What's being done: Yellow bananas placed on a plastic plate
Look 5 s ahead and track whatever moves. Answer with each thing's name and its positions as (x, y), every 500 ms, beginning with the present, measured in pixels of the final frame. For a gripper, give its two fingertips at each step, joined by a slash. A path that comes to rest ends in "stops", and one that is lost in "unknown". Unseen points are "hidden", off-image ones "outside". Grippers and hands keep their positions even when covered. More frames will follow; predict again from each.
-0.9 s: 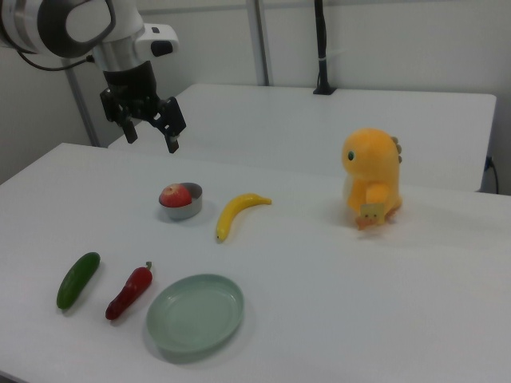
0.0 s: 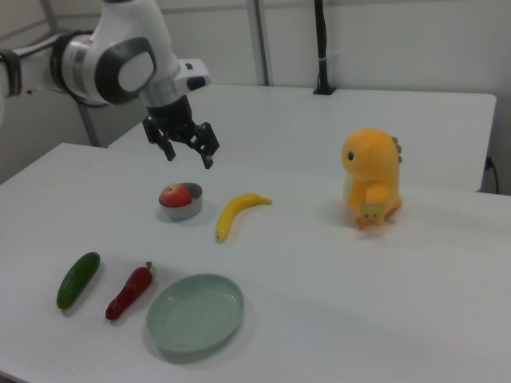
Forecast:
yellow banana: (237, 211) (237, 211) (237, 211) (237, 211) (237, 211) (237, 211) (236, 210) (231, 195) (212, 193) (182, 211) (166, 241)
gripper: (210, 166)/(175, 159) (235, 180)/(203, 174) (245, 197)/(216, 190) (249, 207)/(221, 202) (246, 213)/(219, 207) (244, 215)/(218, 210) (237, 216)/(228, 214) (236, 201)/(228, 200) (216, 185)/(207, 183) (180, 205)/(170, 203) (159, 249)/(148, 247)

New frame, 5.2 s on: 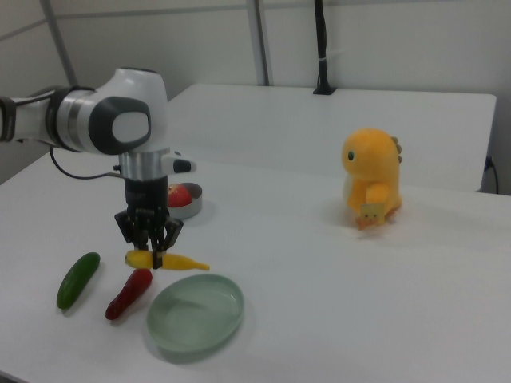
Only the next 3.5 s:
yellow banana: (164, 261) (172, 276) (180, 291) (187, 304) stops
gripper: (159, 267)/(147, 264) (174, 285)/(163, 282) (183, 297)/(172, 294) (192, 296)/(163, 289) (194, 278)/(158, 270) (192, 203)/(156, 194) (192, 162)/(155, 154) unknown

